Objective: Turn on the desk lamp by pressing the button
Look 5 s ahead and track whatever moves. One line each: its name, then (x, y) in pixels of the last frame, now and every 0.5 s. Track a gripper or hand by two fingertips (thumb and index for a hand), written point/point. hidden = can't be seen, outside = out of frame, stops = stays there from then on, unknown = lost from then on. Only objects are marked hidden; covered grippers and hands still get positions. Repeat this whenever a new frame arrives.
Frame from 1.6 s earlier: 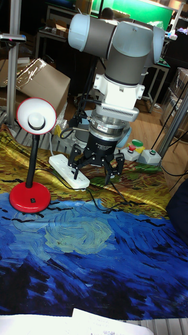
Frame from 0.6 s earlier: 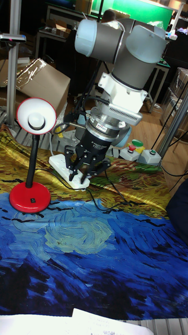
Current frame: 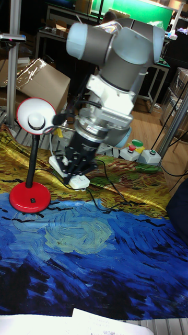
red desk lamp: (33, 156) (33, 156) (33, 156) (33, 156) (33, 156) (33, 156) (33, 156) (33, 156) (40, 154) (71, 154) (110, 179)
black two-finger gripper: (65, 183)/(67, 184) (57, 182)/(60, 182) (51, 178)/(53, 179) (47, 169)/(50, 170) (44, 159)/(46, 160) (37, 171)/(39, 172) (33, 181)/(36, 182) (32, 188)/(34, 189) (30, 190)/(32, 191) (31, 189)/(34, 190) (40, 189)/(42, 190)
human hand on the left: outside outside outside outside outside outside outside (37, 180)/(23, 178) (41, 177)/(33, 173) (70, 176)/(64, 176) (104, 203)/(96, 198)

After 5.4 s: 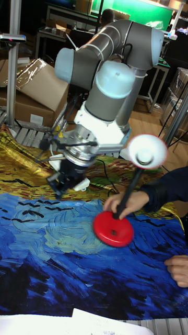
red desk lamp: (130, 190) (126, 188) (124, 189) (124, 192) stops
black two-finger gripper: (57, 198)/(59, 199) (90, 206)/(92, 206) (101, 208)/(103, 208) (97, 208)/(99, 207) (93, 210)/(95, 210) (90, 213)/(93, 213) (94, 221)/(96, 221) (97, 224)/(99, 224) (97, 225)/(100, 225) (98, 226)/(100, 226) (98, 227)/(100, 227)
human hand on the left: (120, 219)/(105, 210) (115, 216)/(108, 207) (118, 216)/(110, 207) (125, 217)/(111, 210) (135, 212)/(122, 209) (141, 211)/(129, 213) (140, 211)/(129, 213) stops

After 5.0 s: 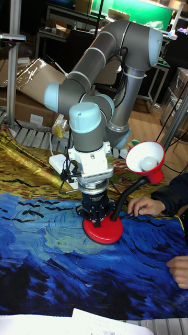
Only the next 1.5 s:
black two-finger gripper: (98, 227)/(100, 227) (89, 224)/(91, 224) (77, 221)/(80, 221) (68, 218)/(70, 218)

